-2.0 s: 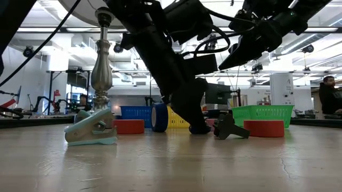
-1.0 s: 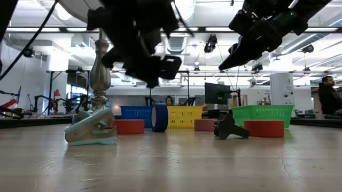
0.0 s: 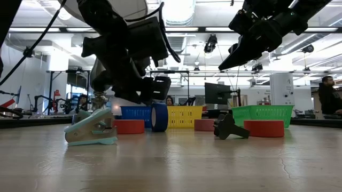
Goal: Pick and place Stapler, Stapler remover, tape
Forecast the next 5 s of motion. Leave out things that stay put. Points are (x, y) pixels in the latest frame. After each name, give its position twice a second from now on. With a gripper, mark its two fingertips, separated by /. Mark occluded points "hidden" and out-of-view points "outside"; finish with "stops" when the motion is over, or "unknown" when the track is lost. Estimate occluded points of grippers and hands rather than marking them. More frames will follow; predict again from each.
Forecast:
robot's left gripper: (140, 101)/(149, 102) (163, 78)/(170, 80) (177, 62)/(181, 63) (176, 58)/(179, 59) stops
robot's right gripper: (222, 68)/(219, 69) (222, 67)/(219, 70) (227, 74)/(225, 77) (245, 62)/(238, 68) (240, 93)/(234, 97) (232, 123)/(227, 124) (226, 118)/(221, 119) (226, 118)/(222, 120) (224, 118)/(221, 121) (219, 120)/(217, 122) (221, 122)/(219, 124)

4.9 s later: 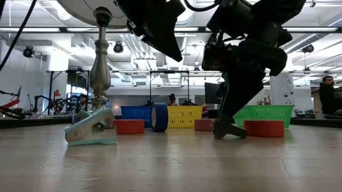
black staple remover: (228, 127) (228, 127) (228, 127) (230, 127) (239, 126) (200, 83) (183, 78) (182, 86) (184, 94) hidden hidden
robot's left gripper: (177, 58)/(180, 59) (177, 58)/(180, 59) (177, 58)/(180, 59) (177, 58)/(179, 59) (176, 54)/(178, 55) (157, 27)/(159, 28) (134, 53)/(135, 55) (133, 54)/(135, 56) (136, 52)/(137, 54) (142, 51)/(143, 54) (143, 53)/(143, 56)
robot's right gripper: (221, 122)/(219, 124) (222, 124)/(220, 126) (223, 123)/(221, 126) (223, 143)/(220, 144) (227, 137)/(226, 137) (190, 87)/(189, 88) (171, 77)/(171, 77) (177, 91)/(177, 91) (178, 94)/(179, 94) (175, 104)/(176, 104) (170, 112)/(171, 112)

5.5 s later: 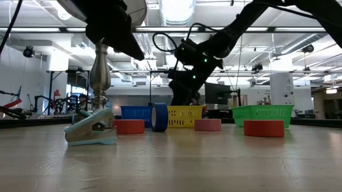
light blue staple remover: (91, 129) (91, 129) (91, 129) (91, 129) (98, 124) (104, 120) (135, 81) (161, 52) (171, 45) (175, 45) (179, 44)
robot's left gripper: (142, 55)/(143, 57) (140, 59)/(141, 61) (124, 74)/(124, 74) (83, 103)/(76, 98) (84, 129)/(82, 126) (92, 139)/(92, 138) (140, 89)/(142, 88) (167, 53)/(169, 52) (173, 54)/(176, 53) (176, 50)/(179, 49) (175, 50)/(180, 48)
robot's right gripper: (170, 112)/(173, 112) (177, 88)/(179, 90) (189, 75)/(187, 79) (209, 77)/(206, 78) (214, 83)/(210, 84) (206, 78)/(202, 78) (195, 42)/(185, 50) (188, 42)/(180, 50) (186, 44)/(179, 51) (183, 45)/(180, 48) (183, 48)/(182, 49)

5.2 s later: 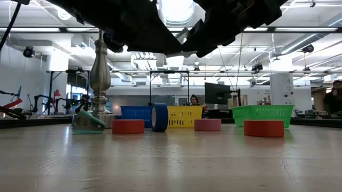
light blue staple remover: (181, 44) hidden hidden hidden (183, 103) hidden hidden hidden hidden hidden hidden
robot's left gripper: (175, 50)/(180, 48) (172, 56)/(177, 54) (172, 56)/(177, 55) (171, 57)/(176, 56) (171, 57)/(176, 56) (171, 57)/(176, 56) (171, 57)/(176, 56) (171, 57)/(176, 55) (133, 79)/(134, 79) (104, 98)/(104, 105) (91, 116)/(89, 125)
robot's right gripper: (183, 49)/(183, 49) (197, 72)/(197, 72) (187, 90)/(187, 90) (185, 114)/(185, 114) (182, 106)/(182, 105) (185, 108)/(185, 107) (185, 107)/(184, 106) (184, 96)/(183, 96) (183, 64)/(182, 66) (184, 66)/(181, 69) (185, 72)/(182, 74)

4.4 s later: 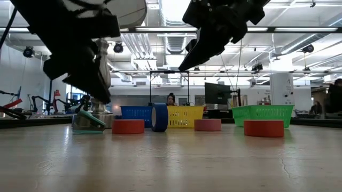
teal green staple remover: (88, 123) (89, 123) (92, 122) (110, 114) (136, 92) (145, 84) (154, 77) (181, 98) (200, 107) (185, 77) hidden
red tape roll: (128, 126) (128, 126) (130, 126) (135, 126) stops
robot's left gripper: (110, 95)/(111, 100) (94, 111)/(92, 121) (89, 126)/(87, 133) (113, 117)/(114, 118) (139, 94)/(140, 94) (153, 83)/(154, 83) (155, 82)/(156, 82) (153, 83)/(157, 83) (152, 84)/(156, 84) stops
robot's right gripper: (184, 66)/(181, 69) (185, 71)/(182, 73) (185, 72)/(182, 75) (175, 76)/(173, 78) (164, 90)/(162, 92) (159, 85)/(158, 87) (160, 87)/(159, 87) (172, 97)/(172, 98) (211, 110)/(210, 110) (188, 85)/(188, 84) (186, 109)/(187, 109)

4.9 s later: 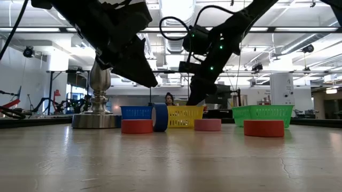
pink tape roll: (208, 125) (208, 125) (208, 125) (208, 125) (208, 125) (217, 119) (230, 112) hidden hidden hidden hidden
robot's left gripper: (151, 85)/(156, 84) (149, 87)/(154, 86) (144, 94)/(149, 93) stops
robot's right gripper: (187, 109)/(187, 109) (185, 107)/(186, 105) (189, 81)/(189, 81) (213, 90)/(209, 91) (208, 123)/(206, 120) (210, 130)/(209, 127) (235, 102)/(234, 102) (242, 78)/(242, 78) (251, 111)/(251, 111) (248, 123)/(247, 121) (250, 100)/(250, 100)

